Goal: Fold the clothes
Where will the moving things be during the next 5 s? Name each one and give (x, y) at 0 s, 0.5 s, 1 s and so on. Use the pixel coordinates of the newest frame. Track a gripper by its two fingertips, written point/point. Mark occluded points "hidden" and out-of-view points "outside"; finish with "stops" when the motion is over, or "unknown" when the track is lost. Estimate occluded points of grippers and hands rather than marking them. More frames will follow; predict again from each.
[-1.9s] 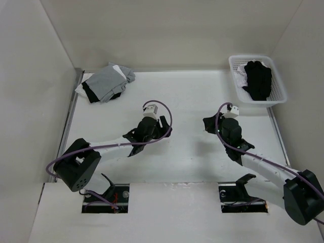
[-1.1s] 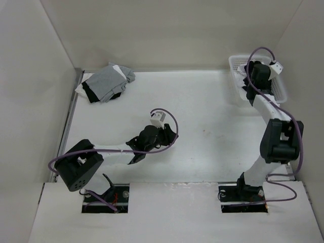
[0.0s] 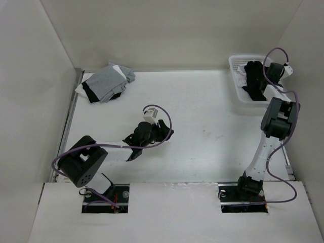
black tank top: (258, 80) (242, 75) (218, 99) (195, 123) (173, 146) (174, 145) (174, 141) (170, 111) (169, 108) (169, 126) (170, 132)
robot's left gripper: (167, 130)/(173, 130) (160, 126)/(166, 126) (136, 120)/(141, 117) (137, 133)/(142, 131) (146, 144)/(153, 143) (145, 149)/(151, 147) (149, 143)/(152, 142) (143, 74)/(144, 73) (126, 90)/(127, 89) (135, 114)/(139, 110) (141, 155)/(148, 152)
robot's right gripper: (263, 79)/(263, 79) (246, 42)/(246, 42) (222, 60)/(222, 60) (196, 105)/(196, 105) (196, 93)/(196, 93) (197, 92)/(197, 92) (197, 93)/(197, 93) (208, 60)/(208, 60) (209, 118)/(209, 118) (206, 135)/(207, 135) (213, 130)/(215, 132)

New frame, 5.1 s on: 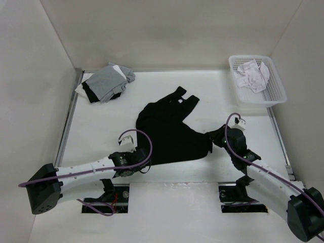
black tank top: (170, 132) (168, 130) (166, 129) (163, 129) (163, 129) (163, 129) (163, 128) (160, 120) (158, 110) (163, 84) (164, 58)
robot's left gripper: (135, 165)/(142, 163) (137, 151)/(139, 150) (117, 130)/(118, 129) (124, 132)/(125, 131) (127, 133)/(129, 132) (129, 132)/(130, 131) (127, 130)/(128, 129) (86, 93)/(87, 93) (107, 56)/(109, 54) (107, 27)/(108, 26) (117, 71)/(118, 70)
robot's right gripper: (210, 132)/(211, 133) (208, 135)/(211, 136) (198, 152)/(198, 152) (181, 176)/(185, 176) (170, 173)/(173, 175) (175, 173)/(175, 173) (182, 158)/(182, 158) (246, 96)/(246, 96) (220, 54)/(220, 54) (210, 20)/(210, 20) (210, 85)/(210, 85)

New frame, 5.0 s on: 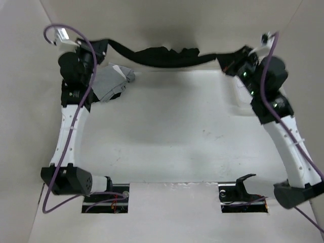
black tank top: (165, 57) (169, 113) (169, 128) (172, 110) (178, 96) (178, 96) (176, 97) (175, 97) (174, 99) (169, 121) (169, 128)
robot's left gripper: (106, 40)/(107, 39) (123, 134)/(124, 133) (124, 137)/(125, 136) (140, 66)/(141, 64) (133, 101)/(137, 96) (137, 109)/(139, 106) (133, 108)/(134, 107) (133, 110)/(134, 109) (132, 111)/(133, 110) (110, 99)/(110, 99) (126, 110)/(127, 109)
robot's right gripper: (217, 53)/(217, 53) (198, 153)/(198, 153) (198, 162)/(198, 162) (214, 83)/(214, 83) (207, 101)/(207, 101) (204, 120)/(206, 122) (203, 122)/(207, 126) (202, 122)/(203, 124) (204, 123)/(204, 123) (229, 118)/(229, 118) (206, 112)/(206, 112)

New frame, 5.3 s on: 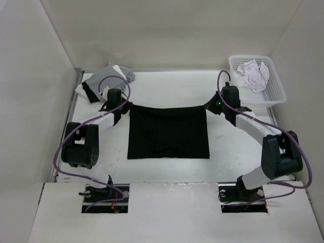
black tank top: (169, 133) (168, 132) (167, 138) (167, 140) (168, 140) (174, 139) (178, 137) (167, 138) stops
robot's left gripper: (131, 104)/(132, 103) (125, 121)/(126, 120) (123, 131)/(124, 130) (119, 146)/(122, 141) (117, 141)/(121, 136) (128, 139)/(133, 135) (139, 136)/(144, 133) (131, 130)/(135, 128) (135, 133)/(137, 131) (132, 138)/(137, 135) (126, 135)/(132, 132)
robot's right gripper: (204, 106)/(204, 106) (210, 128)/(210, 128) (207, 144)/(207, 144) (206, 149)/(211, 153) (205, 140)/(205, 140) (218, 126)/(218, 126) (190, 121)/(190, 121) (151, 125)/(154, 126) (175, 123)/(175, 123) (203, 132)/(206, 134) (205, 125)/(210, 127)

